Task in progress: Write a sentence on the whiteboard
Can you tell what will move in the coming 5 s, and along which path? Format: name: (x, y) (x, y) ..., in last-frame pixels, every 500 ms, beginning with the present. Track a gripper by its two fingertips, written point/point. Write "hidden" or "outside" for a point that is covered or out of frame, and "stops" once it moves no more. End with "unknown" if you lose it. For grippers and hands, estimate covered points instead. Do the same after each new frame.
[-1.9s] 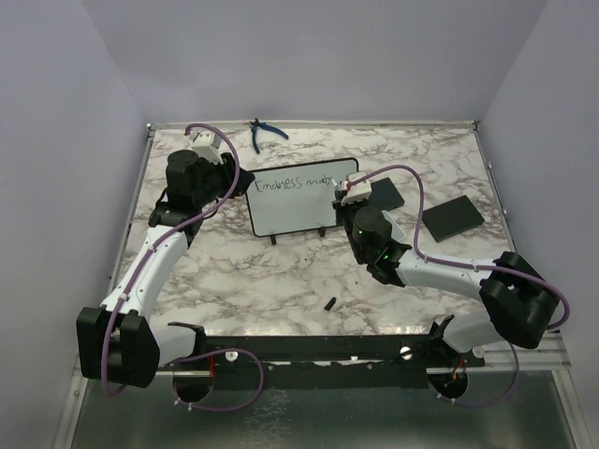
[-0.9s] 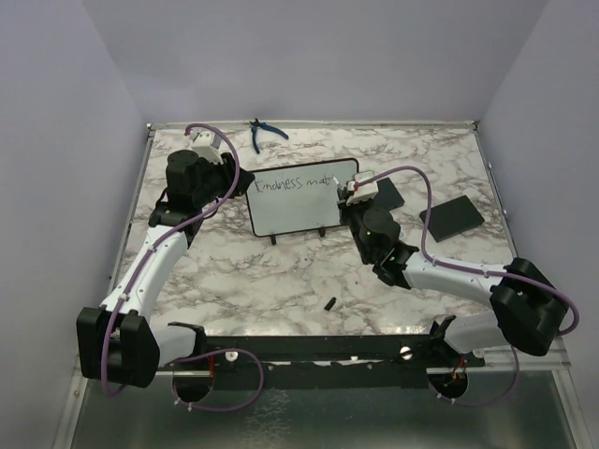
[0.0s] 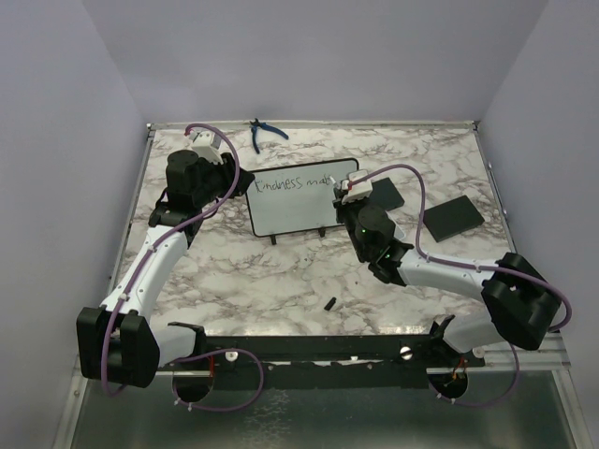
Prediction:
whiteboard marker: (339, 193) (339, 194) (341, 199) (342, 199) (347, 193) (355, 192) (358, 191) (357, 193) (352, 196) stops
robot's right gripper: (337, 187)/(339, 186) (337, 187)/(339, 187) (339, 194)/(341, 193) (341, 193)/(343, 192) (344, 187)/(347, 187) (350, 188)/(352, 187) (354, 187)/(357, 186) (354, 188)/(356, 187) (348, 193)/(349, 192) stops

